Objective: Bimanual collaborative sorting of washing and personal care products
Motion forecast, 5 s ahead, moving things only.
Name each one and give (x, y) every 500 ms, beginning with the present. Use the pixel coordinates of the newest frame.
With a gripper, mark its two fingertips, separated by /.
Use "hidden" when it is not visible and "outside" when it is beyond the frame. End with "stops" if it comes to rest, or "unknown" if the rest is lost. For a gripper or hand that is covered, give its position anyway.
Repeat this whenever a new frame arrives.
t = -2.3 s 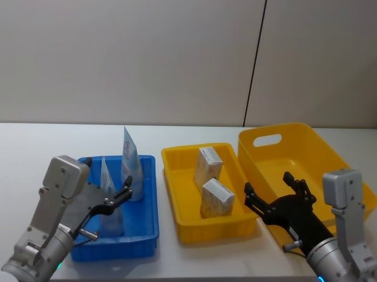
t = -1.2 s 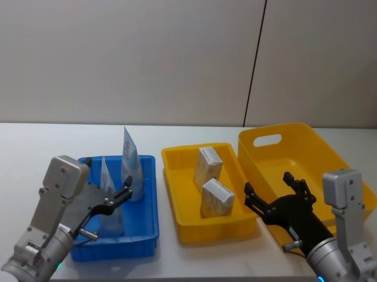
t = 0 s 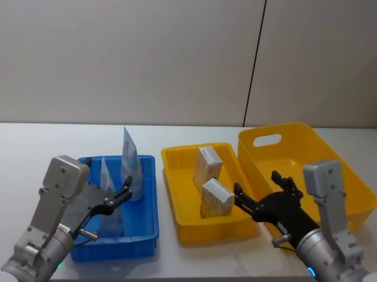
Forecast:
robot's right gripper: (235, 185)/(272, 172) (220, 188)/(254, 174) (208, 188)/(240, 173) (202, 192)/(233, 177) (201, 195)/(231, 181) (206, 193)/(225, 184) (210, 192)/(220, 187) stops

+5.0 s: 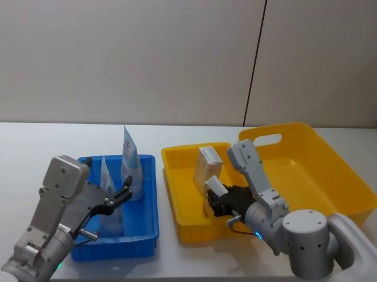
white and yellow soap box: (216, 200) (216, 200) (216, 200) (216, 197) (217, 171) (237, 134) (260, 104) (284, 111) (300, 125) (319, 139) (328, 145)
robot's right gripper: (211, 192)/(220, 187) (211, 192)/(220, 187) (211, 192)/(220, 187) (211, 187)/(220, 183) (213, 157)/(223, 153) (223, 115)/(234, 111) (261, 89)/(274, 85) (286, 98)/(298, 95) (297, 112)/(308, 109) (316, 126)/(328, 123) (325, 131)/(337, 129)

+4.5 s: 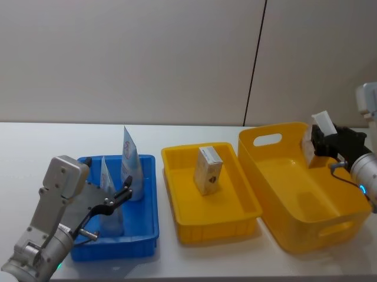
white and yellow soap box: (319, 139) (328, 145) (330, 146) (331, 147) (331, 147) (331, 147) (320, 173) (305, 213) stops
robot's left gripper: (91, 160)/(129, 179) (91, 160)/(129, 179) (91, 160)/(129, 179) (91, 160)/(129, 179) (91, 160)/(129, 179) (91, 160)/(129, 179) (91, 160)/(129, 179) (91, 160)/(129, 179) (91, 160)/(129, 179) (91, 160)/(129, 179) (95, 175)/(132, 194)
robot's right gripper: (316, 126)/(328, 123) (325, 131)/(337, 129) (328, 132)/(340, 130) (329, 133)/(341, 131) (329, 133)/(341, 131) (329, 133)/(341, 131) (326, 133)/(343, 130) (333, 133)/(337, 132) (333, 133)/(337, 132) (324, 133)/(345, 130) (316, 135)/(353, 129)

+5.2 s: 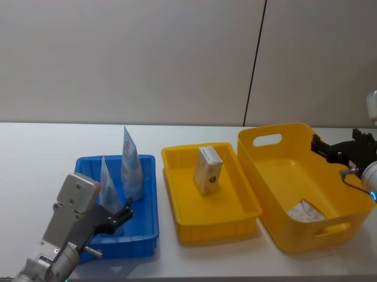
light blue cleanser tube: (110, 202) (110, 202) (110, 202) (110, 202) (110, 201) (111, 201) (113, 200) (114, 200) (113, 198) (110, 183) (107, 152)
robot's left gripper: (93, 181)/(130, 200) (83, 185)/(120, 203) (90, 181)/(126, 198) (97, 175)/(133, 191) (104, 174)/(130, 187) (112, 178)/(122, 183) (114, 180)/(120, 182) (114, 180)/(119, 182) (114, 179)/(119, 182) (111, 166)/(116, 168) (109, 136)/(114, 139)

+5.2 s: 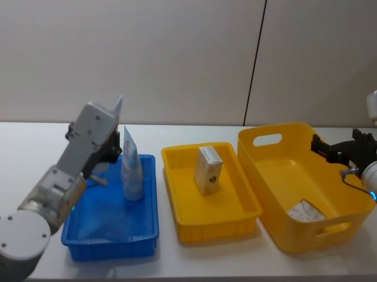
light blue cleanser tube: (106, 139) (109, 75) (125, 22) (135, 24) (145, 27) (155, 30) (162, 41) (170, 52) (175, 58) (181, 63) (184, 68)
robot's left gripper: (108, 117)/(114, 120) (111, 51)/(118, 55) outside outside outside (150, 5)/(156, 9) (156, 16)/(162, 20) (165, 29)/(170, 32) (172, 37)/(178, 41) (176, 43)/(182, 47) (179, 47)/(185, 50)
robot's right gripper: (315, 135)/(354, 129) (315, 135)/(354, 129) (304, 131)/(341, 122) (276, 129)/(310, 114) (244, 131)/(275, 109) (210, 135)/(238, 105) (196, 130)/(224, 98) (187, 126)/(215, 95) (183, 120)/(212, 89) (183, 113)/(212, 83) (179, 111)/(209, 82)

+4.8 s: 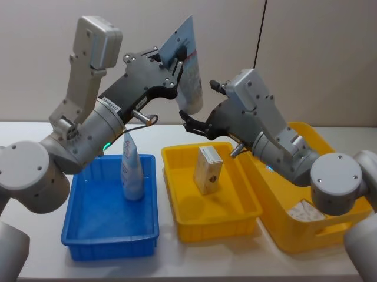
light blue cleanser tube: (184, 67) (186, 69) (186, 70) (187, 69) (188, 69) (188, 69) (213, 63) (254, 55) (281, 67) (296, 86) (308, 104)
robot's left gripper: (178, 46)/(183, 49) (180, 48)/(185, 51) (181, 48)/(187, 52) (182, 49)/(187, 52) (182, 49)/(187, 52) (175, 42)/(197, 56) (167, 37)/(205, 62) stops
robot's right gripper: (181, 111)/(211, 81) (177, 110)/(207, 82) (176, 106)/(204, 80) (180, 101)/(199, 83) (180, 101)/(199, 83) (179, 100)/(198, 83) (194, 93)/(214, 77) (241, 87)/(262, 75) (272, 101)/(293, 91) (291, 124)/(309, 113) (308, 145)/(325, 134)

